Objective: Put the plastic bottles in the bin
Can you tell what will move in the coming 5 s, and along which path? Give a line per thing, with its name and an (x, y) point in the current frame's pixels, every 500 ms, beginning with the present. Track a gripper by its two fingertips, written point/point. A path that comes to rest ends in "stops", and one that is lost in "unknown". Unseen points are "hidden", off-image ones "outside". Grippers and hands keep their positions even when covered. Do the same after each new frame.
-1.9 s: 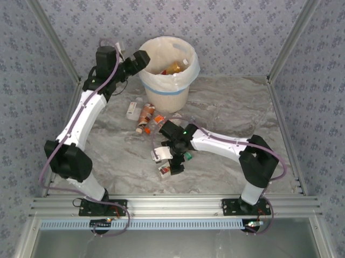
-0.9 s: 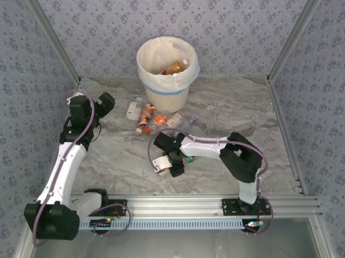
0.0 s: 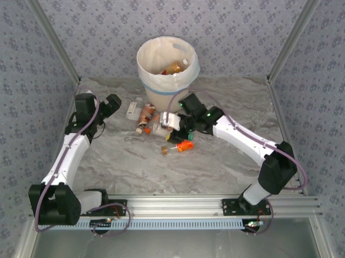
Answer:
clear bottle with red and green label: (172, 132) (181, 95) (186, 64) (180, 49) hidden hidden hidden hidden hidden hidden hidden
robot's left gripper: (103, 111)/(116, 99) (105, 111)/(117, 98) (100, 111)/(113, 98) (97, 116)/(111, 104) (102, 115)/(117, 104) (107, 116)/(121, 106) (113, 118)/(128, 108) (118, 113)/(133, 108) (124, 113)/(139, 111) (123, 117)/(138, 115) (124, 117)/(135, 116)
robot's right gripper: (167, 138)/(168, 128) (177, 98)/(184, 92) (176, 53)/(184, 49) (169, 38)/(178, 37) (168, 48)/(188, 44) (171, 58)/(192, 53) (183, 77)/(204, 72) (200, 86)/(223, 84) (211, 92)/(232, 94) stops

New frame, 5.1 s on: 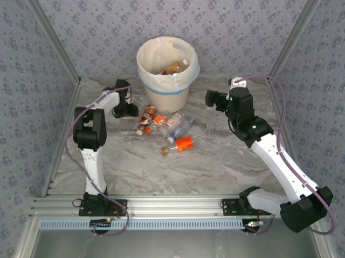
square clear bottle with white label: (129, 108) (126, 92) (126, 70) (136, 36) (157, 28) (156, 46) (160, 68) stops
robot's left gripper: (124, 117)/(135, 116) (120, 104)/(131, 102) (116, 80)/(128, 77) (128, 44)/(141, 43) (150, 26)/(163, 27) (147, 45)/(161, 46) (140, 50)/(160, 51) (145, 51)/(164, 49) (151, 59)/(168, 55) (142, 56)/(160, 52) (128, 68)/(145, 61)
robot's right gripper: (212, 91)/(233, 94) (212, 93)/(233, 96) (211, 93)/(233, 96) (211, 93)/(232, 96) (213, 94)/(234, 97) (216, 95)/(238, 99) (215, 96)/(236, 100) (205, 109)/(225, 110) (182, 140)/(192, 126) (179, 154)/(179, 138) (180, 155)/(179, 139)

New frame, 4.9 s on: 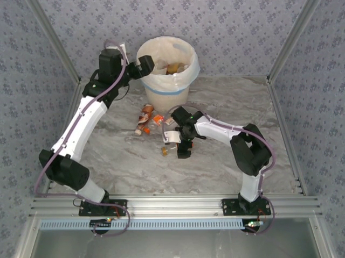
orange-label bottle with gold cap: (179, 146) (179, 147) (179, 149) (179, 149) (177, 135) (178, 96) (178, 63) stops
robot's left gripper: (132, 67)/(150, 60) (107, 77)/(124, 66) (98, 94)/(113, 81) (95, 98)/(110, 85) (95, 104)/(109, 90) (94, 112)/(108, 98) (94, 115)/(107, 101) (92, 116)/(105, 101) (94, 117)/(107, 102) (102, 119)/(115, 106) (111, 121)/(125, 111)
robot's right gripper: (180, 155)/(179, 139) (180, 155)/(177, 141) (179, 157)/(176, 144) (177, 155)/(175, 144) (173, 145)/(173, 133) (175, 103)/(179, 92) (170, 63)/(177, 53) (173, 51)/(183, 44) (174, 54)/(192, 44) (177, 53)/(196, 46) (182, 62)/(203, 57)

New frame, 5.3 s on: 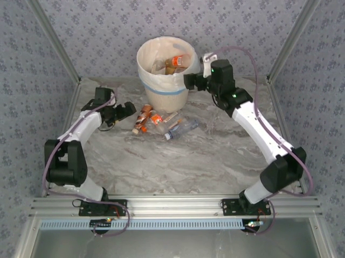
brown coffee bottle: (142, 118) (142, 118) (141, 118) (140, 118) (135, 114) (125, 98) (116, 71) (133, 47) (166, 42) (174, 55) hidden
robot's left gripper: (118, 120)/(133, 111) (131, 116)/(147, 112) (137, 115)/(150, 112) (138, 116)/(146, 114) (132, 113)/(141, 111) (122, 98)/(131, 96) (105, 66)/(116, 63) (129, 34)/(140, 35) (169, 41)/(177, 47) (170, 53)/(181, 63) (169, 55)/(182, 67)
robot's right gripper: (188, 75)/(209, 71) (207, 98)/(228, 99) (212, 96)/(233, 98) (213, 97)/(234, 100) (213, 97)/(234, 100) (212, 97)/(234, 100) (212, 95)/(233, 98) (211, 93)/(232, 95) (216, 97)/(236, 99) (215, 97)/(236, 100) (212, 99)/(233, 101)

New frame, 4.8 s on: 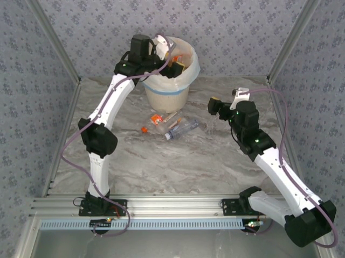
bluish water bottle with white cap: (182, 130) (182, 130) (182, 130) (182, 130) (182, 130) (182, 129) (186, 132) (191, 130) (194, 117) (198, 88) (196, 56)
robot's left gripper: (169, 54)/(183, 66) (160, 52)/(176, 62) (152, 57)/(170, 62) (135, 72)/(154, 74) (112, 94)/(131, 89) (109, 104)/(127, 97) (111, 106)/(129, 99) (114, 108)/(131, 101) (115, 110)/(133, 103) stops
robot's right gripper: (214, 98)/(235, 100) (206, 103)/(226, 103) (201, 110)/(219, 115) (194, 114)/(210, 124) (187, 119)/(200, 130) (187, 121)/(197, 131) (189, 124)/(195, 130) (194, 124)/(200, 128) (193, 107)/(199, 111) (202, 76)/(208, 80) (194, 44)/(200, 46)

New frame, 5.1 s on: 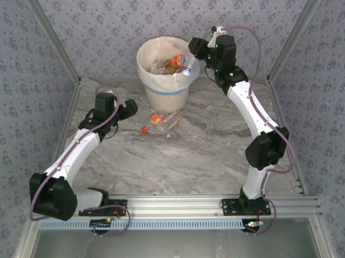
bluish water bottle with white cap: (194, 52) (193, 44) (190, 42) (188, 44) (180, 50) (172, 55) (169, 57) stops
clear bottle with orange cap: (154, 120) (154, 120) (154, 120) (154, 120) (154, 120) (155, 120) (152, 119) (147, 117) (142, 115) (143, 104) (148, 86)
clear bottle with beige label: (170, 122) (170, 122) (170, 122) (170, 122) (170, 122) (170, 122) (173, 123) (178, 125) (182, 126) (186, 127) (188, 127)
robot's left gripper: (116, 113)/(133, 105) (114, 114)/(131, 106) (114, 117)/(131, 109) (115, 118)/(132, 110) (123, 121)/(139, 113) (137, 125)/(153, 122) (146, 119)/(160, 120) (150, 124)/(160, 125) (141, 122)/(151, 123) (130, 91)/(140, 90) (138, 53)/(148, 51)
robot's right gripper: (192, 40)/(198, 43) (190, 34)/(197, 35) (187, 31)/(194, 32) (183, 33)/(191, 33) (173, 44)/(192, 40) (191, 62)/(213, 60) (210, 80)/(232, 82) (211, 85)/(233, 87) (209, 88)/(230, 91) (200, 88)/(220, 90) (201, 90)/(221, 92)

